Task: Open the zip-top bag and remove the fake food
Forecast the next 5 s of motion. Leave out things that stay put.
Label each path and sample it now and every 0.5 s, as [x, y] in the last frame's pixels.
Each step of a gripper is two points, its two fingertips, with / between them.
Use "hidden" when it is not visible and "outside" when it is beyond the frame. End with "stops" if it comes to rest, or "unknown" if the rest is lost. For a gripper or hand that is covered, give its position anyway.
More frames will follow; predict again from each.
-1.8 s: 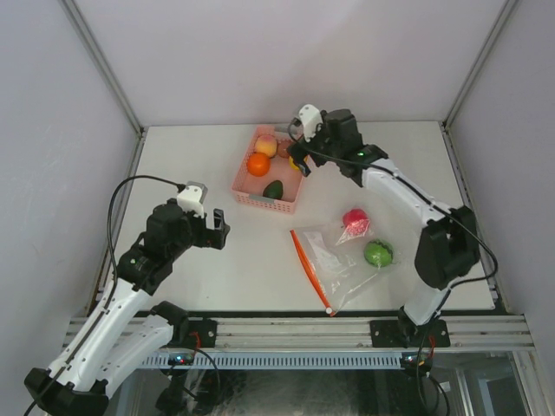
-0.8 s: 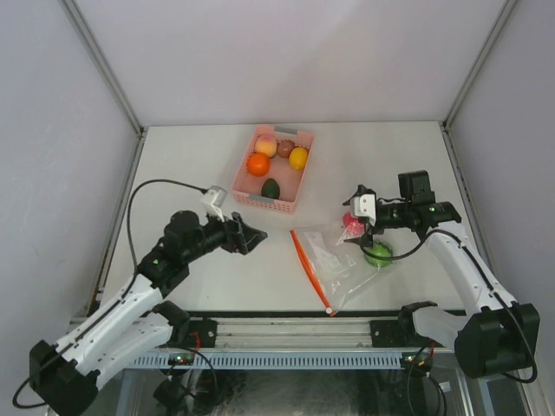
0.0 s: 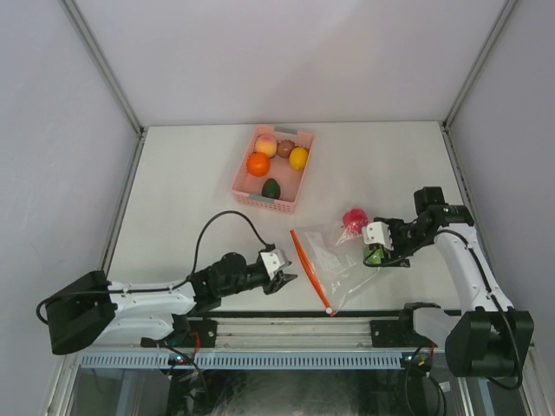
clear zip-top bag with orange zipper: [341, 263] [341, 263] [341, 263] [340, 262] [335, 258] [333, 257] [332, 257] [331, 257] [329, 259] stops
green toy watermelon: [377, 254] [377, 254] [377, 254] [368, 257] [360, 252] [360, 246] [352, 250] [342, 254] [335, 258] [334, 261] [330, 262]
red toy apple: [355, 221] [355, 221] [355, 221] [357, 222] [357, 221] [352, 217] [353, 217] [352, 220] [349, 225] [347, 228] [347, 231]
robot's left gripper: [292, 263]/[297, 274] [296, 267]/[300, 278] [305, 264]/[309, 276] [309, 262]/[314, 277] [314, 256]/[321, 275] [317, 255]/[322, 269] [316, 252]/[321, 266] [312, 248]/[321, 272] [317, 243]/[328, 270] [323, 247]/[333, 275] [329, 247]/[338, 275]
robot's right gripper: [382, 262]/[377, 238] [389, 260]/[387, 238] [389, 261]/[387, 242] [385, 258]/[384, 253] [372, 254]/[371, 250] [373, 253]/[370, 233] [371, 251]/[366, 236] [362, 252]/[361, 250] [352, 256]/[352, 255] [350, 258]/[350, 258] [342, 260]/[342, 259]

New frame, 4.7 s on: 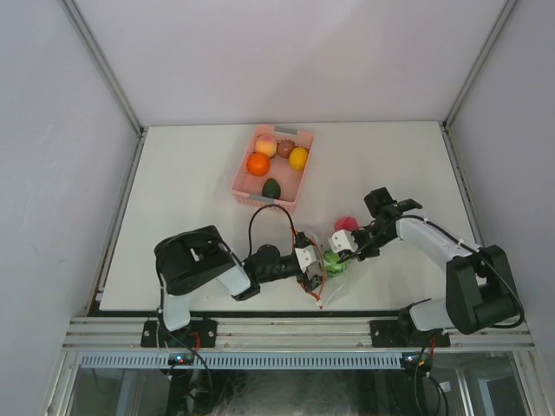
clear zip-top bag with orange zipper: [329, 262] [329, 263] [328, 263] [326, 262] [326, 259] [325, 254] [326, 250] stops
green toy watermelon: [333, 262] [328, 263] [320, 263] [306, 260] [292, 257] [285, 256] [278, 251] [278, 241] [286, 227] [295, 213] [301, 206]
robot's left gripper: [324, 248]/[333, 276] [329, 245]/[340, 273] [322, 246]/[334, 270] [306, 243]/[319, 266] [295, 247]/[308, 267] [284, 253]/[299, 267] [275, 244]/[290, 250] [277, 237]/[290, 238] [288, 223]/[296, 215] [301, 211]/[305, 196] [304, 207]/[308, 190]
robot's right gripper: [348, 259]/[348, 258] [340, 262]/[340, 261] [341, 261]/[341, 260] [345, 256]/[345, 256] [347, 255]/[347, 254] [348, 250]/[348, 249] [349, 249]/[347, 238] [349, 243]/[348, 222] [332, 229]/[331, 196] [312, 223]/[315, 190] [298, 217]/[307, 190]

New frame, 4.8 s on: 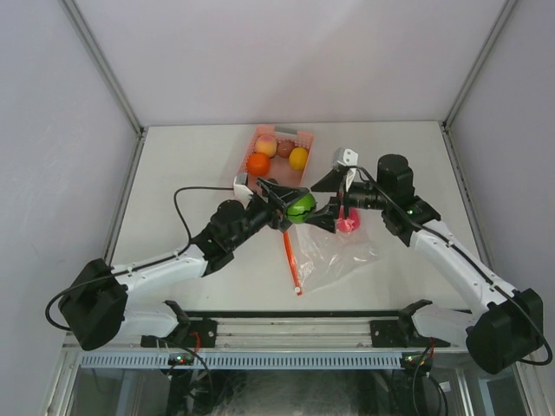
green toy watermelon: [300, 207] [302, 205] [300, 204] [302, 204] [309, 200] [315, 198] [310, 193] [292, 169] [277, 154] [265, 161] [259, 165]
robot's left gripper: [304, 208]/[307, 191] [306, 209]/[310, 191] [307, 211]/[311, 192] [307, 210]/[312, 190] [301, 207]/[305, 187] [278, 205]/[285, 188] [226, 205]/[241, 199] [196, 218]/[222, 219] [179, 217]/[208, 216] stops
robot's right gripper: [302, 219]/[310, 190] [292, 217]/[303, 192] [289, 216]/[297, 198] [292, 215]/[300, 196] [300, 210]/[309, 191] [306, 206]/[315, 188] [300, 203]/[310, 185] [280, 179]/[290, 162] [266, 161]/[277, 147] [255, 169]/[266, 154] [249, 174]/[260, 160]

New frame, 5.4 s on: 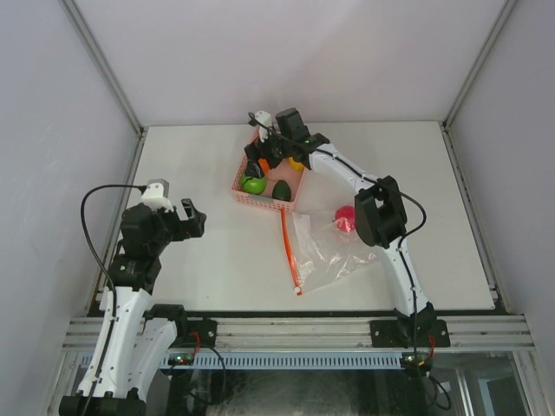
clear zip-top bag with orange zipper: [328, 250] [328, 250] [328, 250] [328, 250] [328, 250] [327, 250] [327, 250] [326, 254] [324, 258] [322, 262] [322, 266]
green toy watermelon: [252, 183] [262, 188] stops
red toy apple: [347, 218] [347, 218] [347, 218] [347, 218] [347, 218] [346, 219] [344, 220] [340, 226] [335, 231] [331, 235] [329, 240]
robot's left gripper: [175, 217]/[204, 215] [183, 211]/[209, 208] [196, 208]/[217, 201] [232, 213]/[257, 220] [246, 221]/[263, 228] [259, 240]/[262, 241] [267, 240]/[269, 241] [278, 239]/[280, 239] [278, 238]/[281, 239] [272, 244]/[275, 246] [277, 251]/[282, 257]
robot's right gripper: [245, 175]/[261, 158] [278, 170]/[293, 152] [326, 196]/[340, 173] [345, 217]/[354, 188] [353, 229]/[357, 196] [354, 224]/[358, 198] [352, 228]/[352, 208] [355, 232]/[354, 220] [355, 233]/[353, 225] [345, 241]/[339, 221] [344, 239]/[342, 233]

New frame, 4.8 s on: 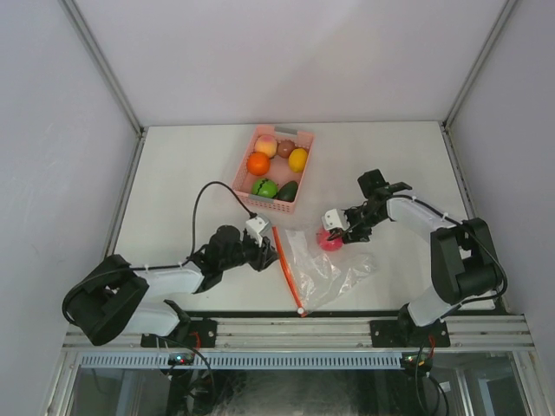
red toy apple: [330, 238] [328, 242] [326, 246] [326, 246] [326, 246] [325, 246] [321, 250] [317, 255] [313, 257] [307, 259] [296, 255]
robot's left gripper: [275, 250]/[280, 255] [283, 258]/[289, 269] [292, 254]/[300, 271] [284, 250]/[293, 267] [276, 250]/[286, 267] [282, 260]/[288, 277] [292, 249]/[302, 272] [300, 244]/[311, 271] [305, 245]/[317, 272] [306, 247]/[316, 265] [290, 249]/[302, 266]
robot's right gripper: [345, 242]/[340, 229] [343, 238]/[343, 237] [342, 242]/[341, 241] [343, 244]/[340, 236] [343, 243]/[337, 227] [338, 248]/[330, 230] [334, 252]/[328, 239] [329, 252]/[328, 250] [325, 254]/[324, 253] [323, 253]/[322, 252] [332, 240]/[332, 240]

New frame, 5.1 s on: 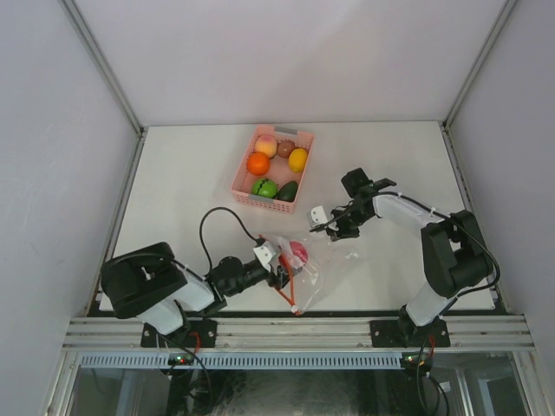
clear zip-top bag with orange zipper: [313, 269] [307, 266] [303, 269] [301, 263] [300, 263] [300, 263] [297, 263] [296, 261] [297, 256] stops
red toy apple: [295, 254] [290, 257] [287, 259] [281, 262] [280, 262] [279, 262] [280, 260] [280, 259] [279, 258] [276, 255] [273, 263]
robot's left gripper: [289, 249]/[301, 266] [284, 252]/[296, 267] [281, 254]/[293, 270] [275, 254]/[288, 269] [272, 250]/[285, 265] [275, 257]/[287, 273] [280, 255]/[291, 272] [278, 255]/[289, 268] [277, 255]/[285, 266] [273, 251]/[279, 255] [270, 262]/[279, 265]
robot's right gripper: [332, 240]/[332, 239] [339, 250]/[328, 219] [324, 264]/[318, 256] [328, 240]/[328, 240] [336, 234]/[335, 232] [329, 267]/[315, 237] [310, 254]/[310, 253] [319, 238]/[319, 237] [326, 229]/[326, 228] stops

